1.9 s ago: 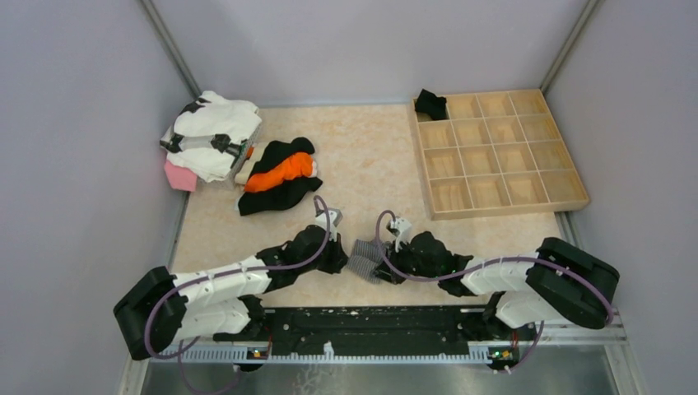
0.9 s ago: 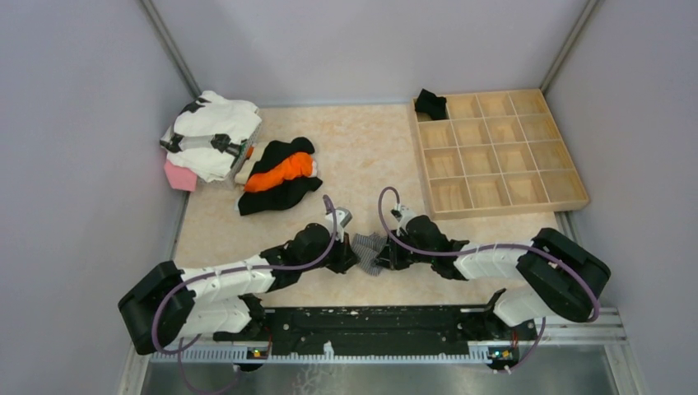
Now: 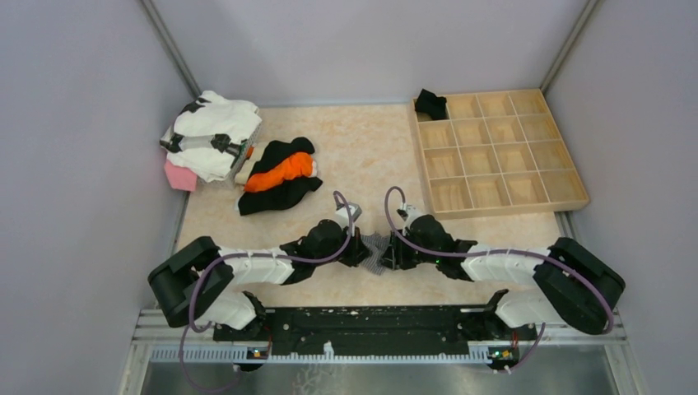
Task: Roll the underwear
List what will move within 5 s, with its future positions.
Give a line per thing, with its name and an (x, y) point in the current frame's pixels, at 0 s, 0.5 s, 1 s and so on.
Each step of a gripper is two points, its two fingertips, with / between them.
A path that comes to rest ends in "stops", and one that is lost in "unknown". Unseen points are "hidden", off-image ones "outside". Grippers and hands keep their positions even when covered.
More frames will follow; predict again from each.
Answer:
robot's left gripper: (370, 252)/(370, 252) (369, 253)/(369, 253) (376, 247)/(376, 247) (378, 246)/(378, 246) (378, 245)/(378, 245) (361, 244)/(361, 244) (321, 244)/(325, 244) (331, 255)/(339, 257) (345, 251)/(356, 254) (347, 252)/(366, 257) (346, 257)/(367, 258)
robot's right gripper: (380, 261)/(386, 260) (399, 239)/(411, 235) (380, 255)/(391, 236) (379, 275)/(380, 255) (376, 262)/(376, 248) (372, 258)/(372, 256) (365, 268)/(366, 265) (366, 265)/(368, 263) (371, 260)/(373, 260) stops

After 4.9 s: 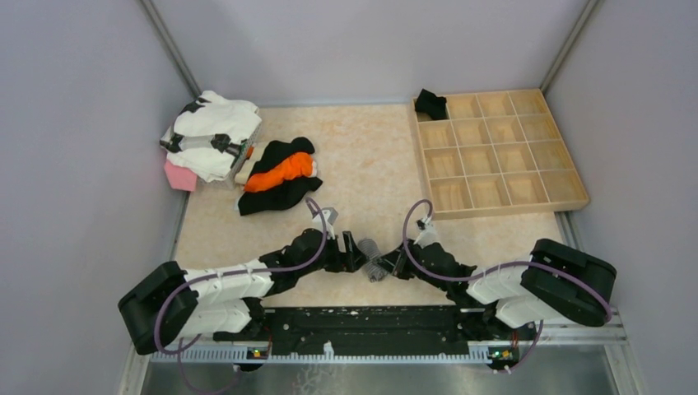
grey striped underwear: (371, 260) (371, 260) (371, 260) (371, 260) (371, 260) (371, 260) (372, 260) (372, 260) (372, 261) (371, 258) (377, 243)
robot's left gripper: (347, 256)/(368, 258) (348, 250)/(370, 250) (355, 248)/(373, 248) (360, 249)/(372, 249) (361, 251)/(371, 250) (361, 251)/(371, 251) (361, 251)/(371, 251) (361, 251)/(371, 251) (361, 251)/(371, 251) (350, 239)/(370, 238) (329, 236)/(353, 234)
robot's right gripper: (376, 260)/(378, 261) (375, 260)/(376, 261) (373, 261)/(375, 261) (373, 261)/(374, 261) (378, 260)/(390, 260) (380, 260)/(402, 261) (368, 262)/(390, 263) (366, 265)/(384, 267) (372, 266)/(378, 267) (373, 265)/(375, 265) (380, 253)/(382, 253)

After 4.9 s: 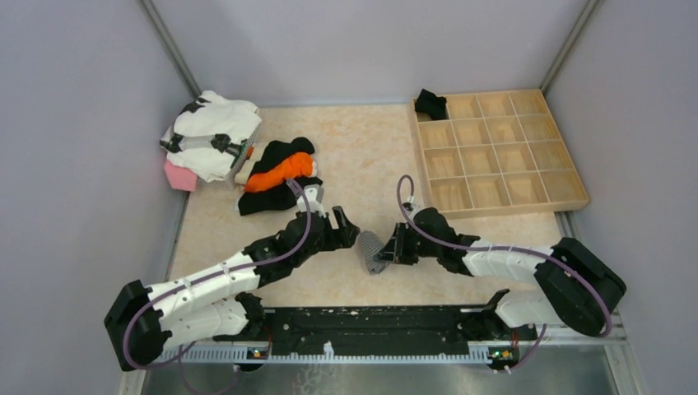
grey striped underwear: (372, 252) (396, 206) (436, 145) (466, 101) (460, 111) (447, 123) (439, 130) stops
robot's left gripper: (334, 231)/(358, 229) (323, 242)/(347, 239) (323, 243)/(348, 241) (326, 245)/(351, 246) (325, 241)/(350, 241) (323, 241)/(348, 241) (322, 241)/(347, 240) (322, 240)/(347, 240) (321, 240)/(346, 240) (320, 240)/(346, 240) (316, 231)/(343, 231)
robot's right gripper: (377, 258)/(379, 258) (400, 215)/(402, 216) (437, 154)/(440, 154) (474, 110)/(477, 110) (462, 118)/(464, 116) (446, 128)/(448, 126) (442, 132)/(444, 130) (439, 140)/(440, 138) (438, 142)/(440, 137) (435, 143)/(444, 128) (439, 111)/(457, 95)

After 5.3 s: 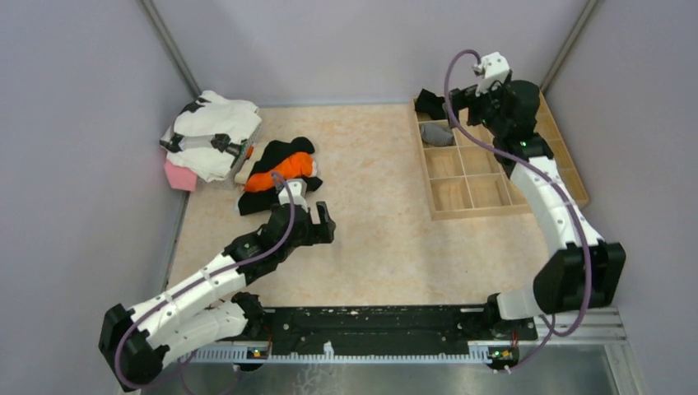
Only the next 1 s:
robot's left gripper: (303, 225)/(333, 224) (281, 227)/(311, 225) (269, 220)/(300, 218)
robot's right gripper: (443, 105)/(476, 92) (441, 177)/(470, 179) (456, 196)/(487, 197)

